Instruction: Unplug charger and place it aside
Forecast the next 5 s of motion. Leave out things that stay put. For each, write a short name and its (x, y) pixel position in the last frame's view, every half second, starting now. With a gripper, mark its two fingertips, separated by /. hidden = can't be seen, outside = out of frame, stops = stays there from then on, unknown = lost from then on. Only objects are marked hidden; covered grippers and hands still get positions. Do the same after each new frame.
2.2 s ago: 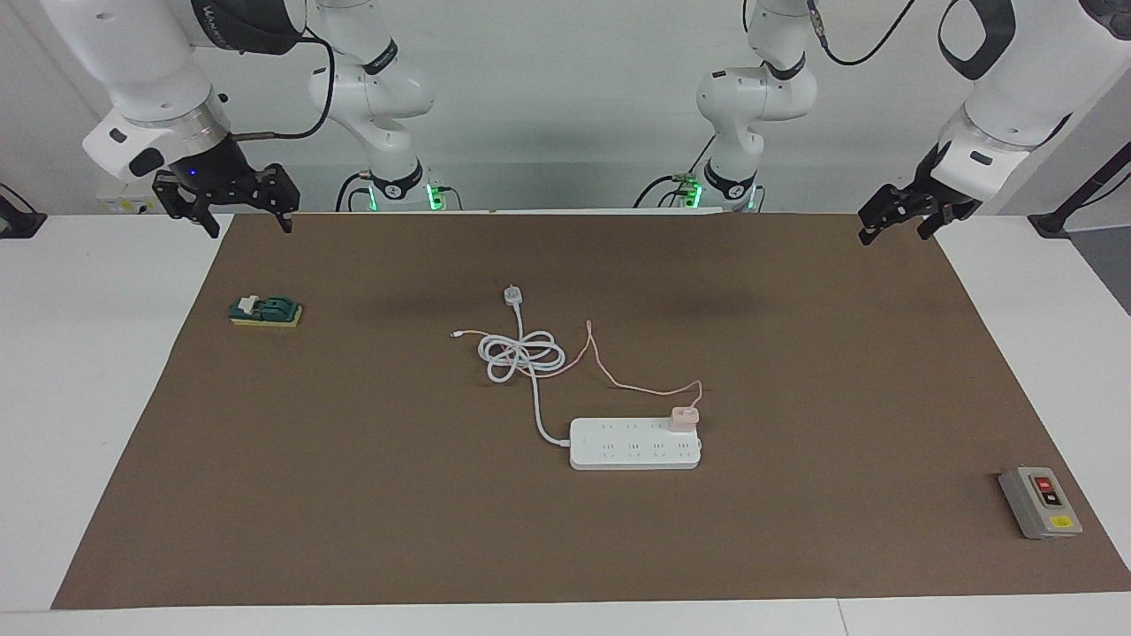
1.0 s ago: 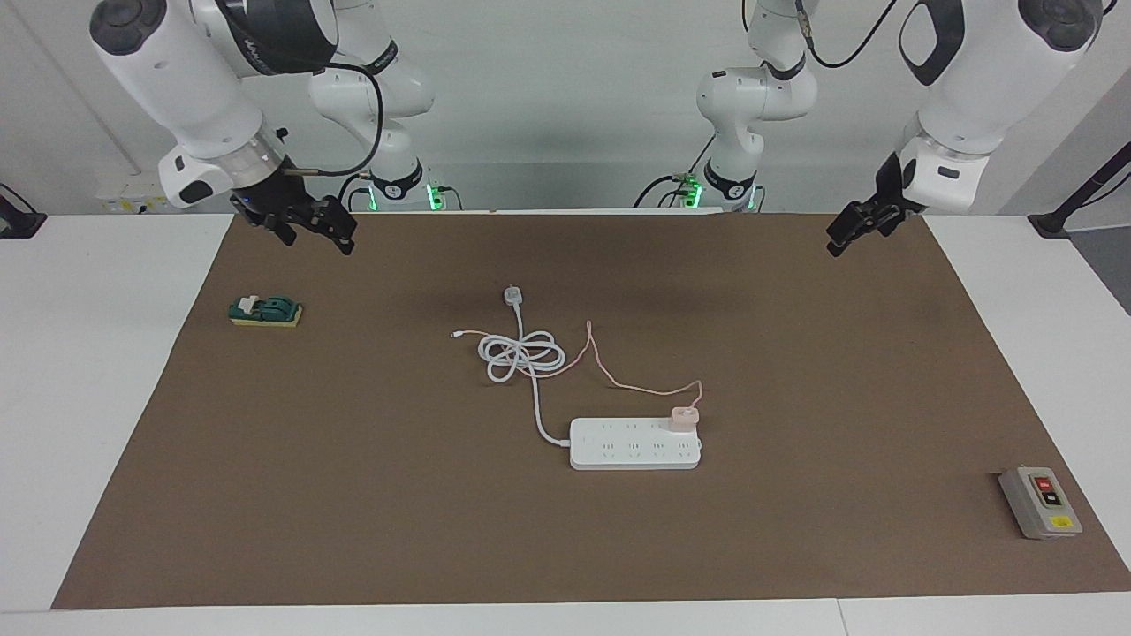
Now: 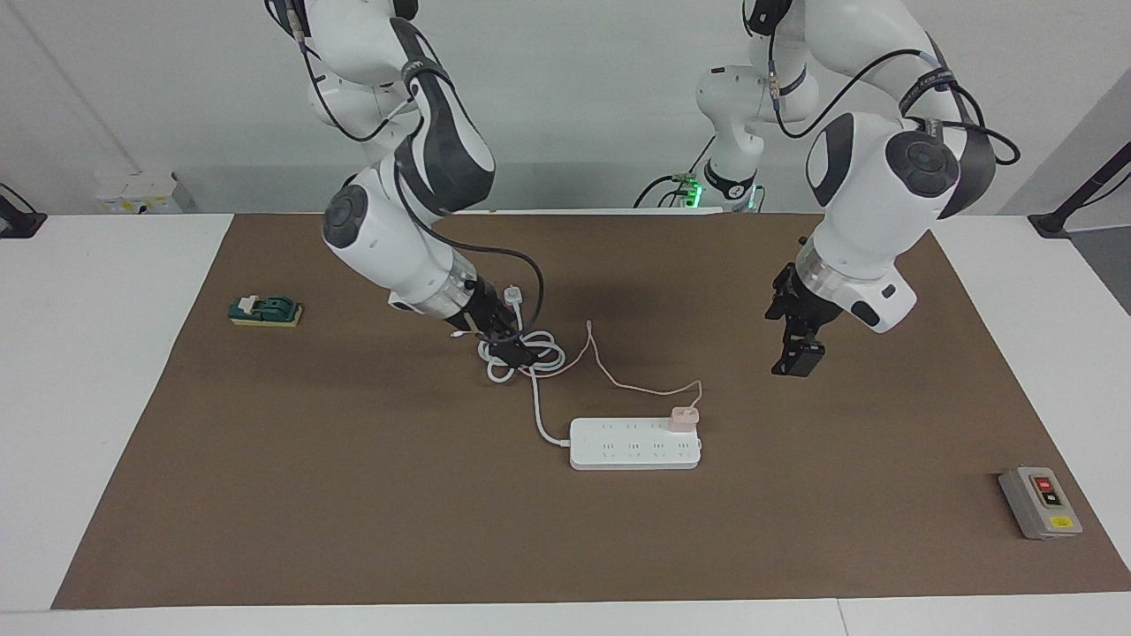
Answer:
robot's left gripper: (781, 370)/(774, 320) (737, 392)/(725, 342) (697, 403)/(686, 354) (671, 423)/(662, 375) (699, 435)/(687, 387) (696, 442)/(684, 394) (694, 449)/(684, 401) (693, 455)/(684, 407) (694, 456)/(686, 412) (689, 441)/(686, 416) (687, 432)/(686, 418)
robot's right gripper: (512, 323)/(532, 360) (586, 386)/(589, 433) (611, 420)/(611, 469) (603, 420)/(607, 469) (607, 417)/(613, 466) stops

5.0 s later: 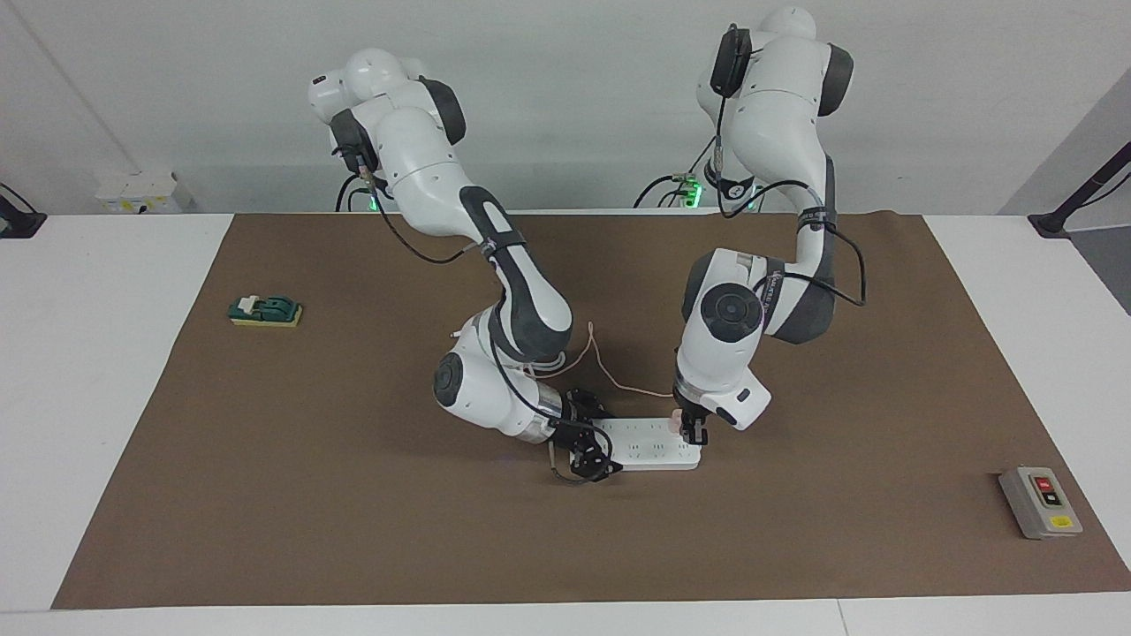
pink charger: (684, 419) (686, 412) (702, 386) (786, 334) (907, 273) (925, 241) (884, 288) (857, 327) (865, 336) stops
coiled white power cord: (523, 359) (523, 359) (523, 359) (541, 359) (571, 359) stops
robot's left gripper: (687, 432)/(686, 418) (688, 431)/(686, 416) (711, 389)/(710, 374) (764, 366)/(769, 352) (906, 289)/(917, 280) (928, 235)/(943, 231) (880, 290)/(894, 289) (842, 335)/(855, 334) (871, 320)/(891, 321) (885, 296)/(926, 301) (910, 271)/(957, 267)
robot's right gripper: (612, 423)/(619, 467) (612, 423)/(619, 467) (612, 423)/(619, 467) (612, 423)/(619, 467) (612, 423)/(619, 467) (613, 418)/(621, 465) (576, 410)/(580, 460) (497, 381)/(500, 431) (427, 344)/(441, 385) (339, 335)/(383, 353) (261, 311)/(324, 310)

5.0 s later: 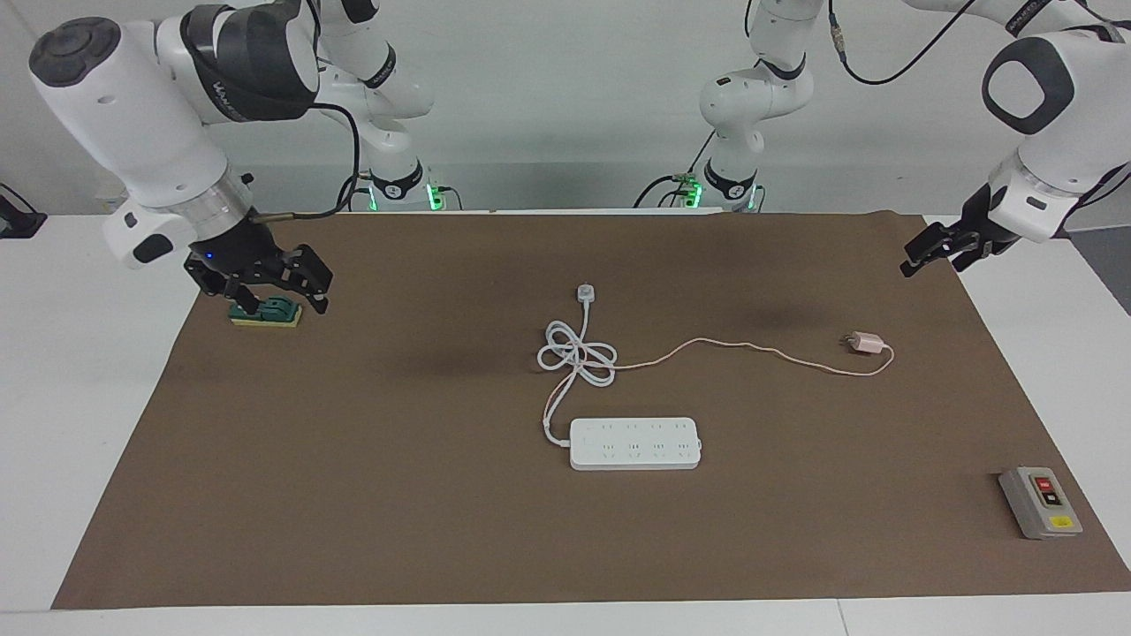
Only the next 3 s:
robot's left gripper: (908, 271)/(956, 266) (897, 224)/(946, 215) (874, 221)/(924, 210) (876, 226)/(927, 216) (859, 213)/(911, 202) (852, 214)/(903, 205) (837, 230)/(888, 221)
robot's right gripper: (258, 308)/(322, 307) (237, 255)/(303, 246) (218, 237)/(285, 231) (221, 225)/(286, 224) (218, 218)/(285, 217) (229, 220)/(294, 220) (229, 220)/(294, 220)

